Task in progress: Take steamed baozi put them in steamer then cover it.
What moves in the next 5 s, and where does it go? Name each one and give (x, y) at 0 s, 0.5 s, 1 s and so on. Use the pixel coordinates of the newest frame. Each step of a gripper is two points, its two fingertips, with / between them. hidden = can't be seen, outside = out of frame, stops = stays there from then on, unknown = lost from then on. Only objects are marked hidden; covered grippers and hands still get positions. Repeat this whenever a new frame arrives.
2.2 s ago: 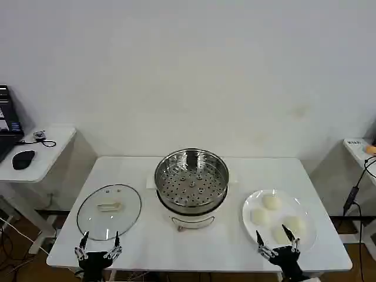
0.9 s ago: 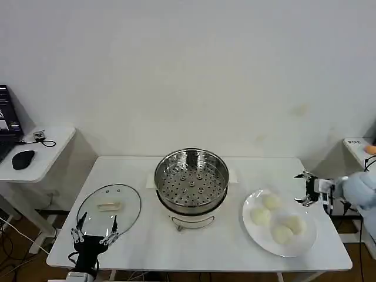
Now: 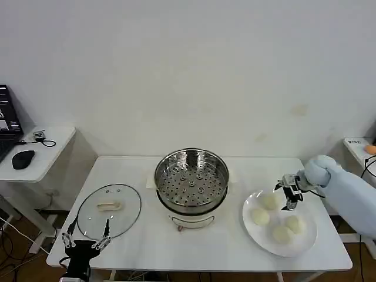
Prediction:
white baozi: (271, 202) (271, 202) (271, 199) (280, 187) (255, 164) (217, 149) (199, 155) (191, 164) stops
robot's left gripper: (82, 215)/(108, 217) (80, 215)/(107, 217) (80, 214)/(107, 217) (81, 215)/(108, 217) (76, 215)/(103, 217) (72, 216)/(99, 218) (68, 220)/(95, 221) (66, 220)/(94, 221) (68, 219)/(96, 220) (71, 213)/(99, 215) (64, 204)/(92, 205)
robot's right gripper: (278, 211)/(272, 194) (273, 212)/(268, 195) (273, 208)/(269, 195) (280, 194)/(275, 180) (256, 160)/(251, 146) (214, 155)/(204, 143) (199, 168)/(187, 159) (196, 171)/(184, 164) (198, 170)/(183, 161) (220, 158)/(205, 144) (273, 182)/(264, 164)

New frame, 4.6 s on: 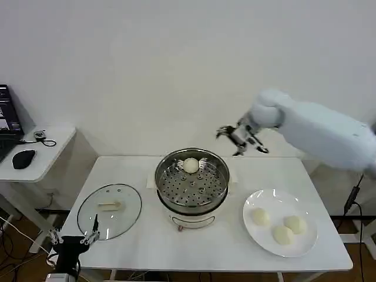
white baozi: (260, 216) (260, 216) (260, 216) (260, 216) (260, 216) (261, 214) (266, 201) (241, 191) (211, 182) (181, 173) (173, 176)
robot's left gripper: (68, 210)/(96, 211) (60, 203)/(89, 203) (56, 205)/(84, 203) (58, 209)/(85, 206) (58, 210)/(85, 207) (58, 210)/(85, 208) (58, 209)/(86, 206) (61, 203)/(89, 201) (56, 202)/(83, 200) (52, 202)/(80, 200) (51, 203)/(80, 201)
robot's right gripper: (236, 159)/(223, 144) (279, 193)/(270, 175) (282, 225)/(275, 205) (271, 226)/(266, 208) (260, 226)/(256, 208) (260, 225)/(257, 210) (267, 212)/(264, 197) (253, 175)/(249, 159) (206, 170)/(203, 153) (177, 181)/(175, 166) (172, 186)/(170, 171)

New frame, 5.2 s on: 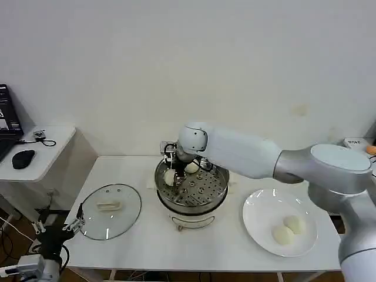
white baozi: (283, 235) (283, 235) (283, 235) (283, 235) (283, 235) (283, 235) (283, 235) (283, 233) (283, 221) (271, 177) (227, 150)
robot's left gripper: (52, 202)/(80, 200) (55, 202)/(83, 200) (61, 201)/(88, 200) (69, 202)/(95, 202) (68, 205)/(95, 205) (65, 207)/(92, 206) (62, 209)/(89, 207) (63, 209)/(89, 207) (63, 208)/(90, 207) (63, 205)/(90, 204) (56, 206)/(83, 205)
robot's right gripper: (171, 187)/(169, 172) (172, 186)/(170, 168) (196, 177)/(193, 158) (251, 191)/(245, 171) (292, 230)/(284, 208) (298, 247)/(288, 226) (288, 247)/(279, 227) (284, 245)/(278, 230) (284, 231)/(277, 215) (270, 186)/(265, 171) (226, 160)/(220, 145)

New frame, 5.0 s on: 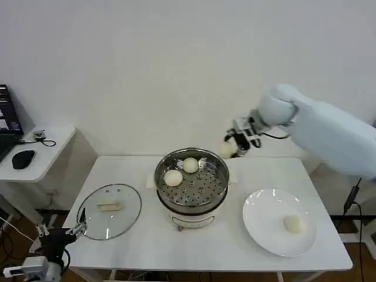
white baozi: (227, 150) (188, 169) (185, 189) (187, 195) stops
robot's left gripper: (56, 206)/(83, 205) (49, 208)/(77, 207) (46, 212)/(75, 210) (47, 212)/(75, 210) (48, 210)/(77, 208) (52, 205)/(80, 204) (55, 202)/(82, 201) (61, 204)/(87, 204) stops
robot's right gripper: (226, 160)/(220, 145) (193, 179)/(182, 167) (191, 198)/(178, 188) (195, 204)/(180, 194) (196, 202)/(179, 190) (209, 176)/(195, 161) (267, 181)/(258, 162) (305, 215)/(297, 195) (307, 232)/(300, 212) (301, 236)/(294, 217) (297, 235)/(291, 217)

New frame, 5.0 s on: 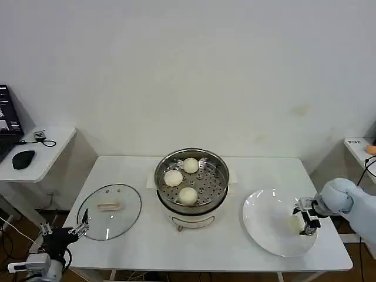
white baozi: (294, 224) (294, 217) (286, 191) (252, 159) (218, 162) (204, 170) (207, 177) stops
robot's right gripper: (297, 235)/(291, 217) (297, 231)/(292, 216) (290, 201)/(286, 185) (248, 164)/(246, 147) (206, 167)/(206, 151) (204, 181)/(204, 165) (206, 187)/(207, 171) (207, 186)/(208, 169) (205, 177)/(207, 158) (197, 156)/(205, 137) (226, 142)/(245, 128)

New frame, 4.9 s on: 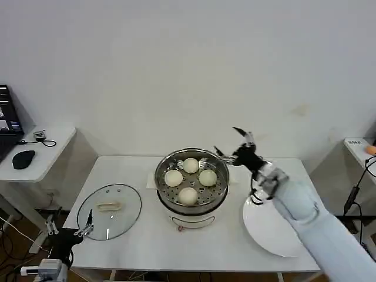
round glass lid: (109, 212) (109, 212) (109, 212) (109, 212) (109, 212) (110, 210) (110, 210) (109, 211) (100, 206) (92, 192) (103, 178)
robot's left gripper: (65, 205)/(92, 207) (78, 197)/(97, 208) (99, 201)/(107, 215) (106, 196)/(110, 209) (107, 191)/(110, 204) (109, 195)/(109, 195) (110, 199)/(110, 199) (110, 199)/(110, 199) (102, 191)/(102, 191) (88, 176)/(88, 176) (107, 158)/(107, 158)
robot's right gripper: (214, 142)/(231, 126) (278, 164)/(301, 158) (298, 186)/(325, 183) (308, 195)/(336, 192) (311, 198)/(340, 196) (310, 200)/(337, 199) (305, 202)/(333, 200) (302, 203)/(329, 201) (296, 203)/(323, 200) (292, 204)/(318, 200) (286, 207)/(311, 203)

